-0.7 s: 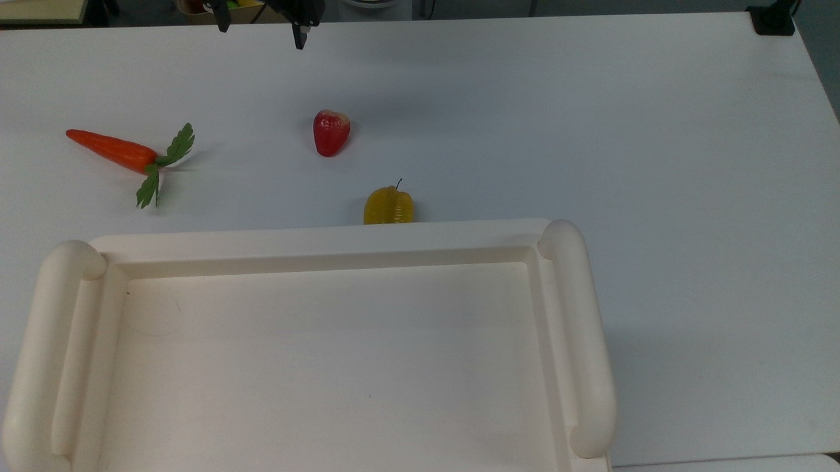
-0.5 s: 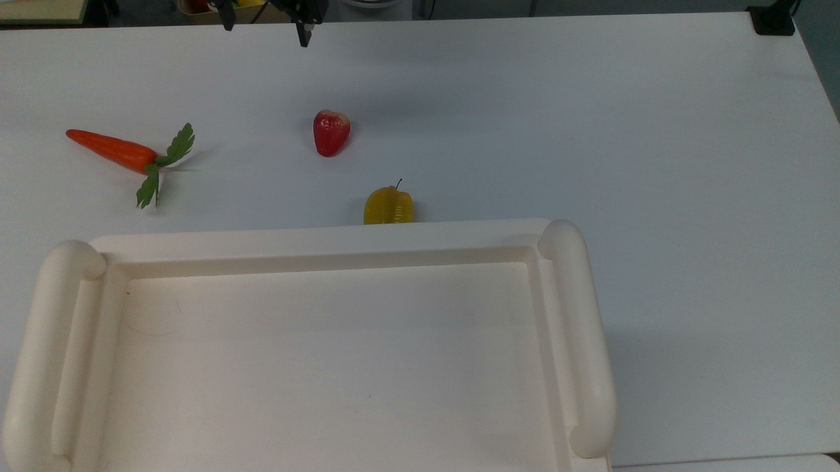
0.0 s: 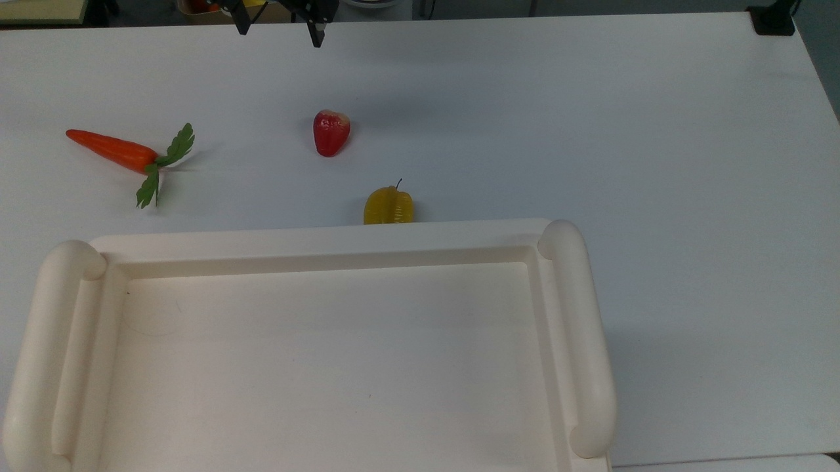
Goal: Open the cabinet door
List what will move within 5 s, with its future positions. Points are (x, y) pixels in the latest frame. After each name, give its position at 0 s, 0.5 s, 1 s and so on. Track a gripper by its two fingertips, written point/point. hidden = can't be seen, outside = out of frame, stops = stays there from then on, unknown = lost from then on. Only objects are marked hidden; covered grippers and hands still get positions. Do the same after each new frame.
cream cabinet door: hidden hidden hidden hidden hidden hidden hidden hidden (354, 256) (332, 214) (274, 177)
gripper: (253, 31)/(320, 42) (255, 54)/(324, 61) (285, 116)/(363, 114) (379, 187)/(464, 177) (449, 237)/(523, 227) (447, 256)/(501, 250) (454, 267)/(499, 262) (464, 270)/(480, 269) (460, 248)/(476, 246) (410, 152)/(428, 150) (305, 48)/(364, 49)

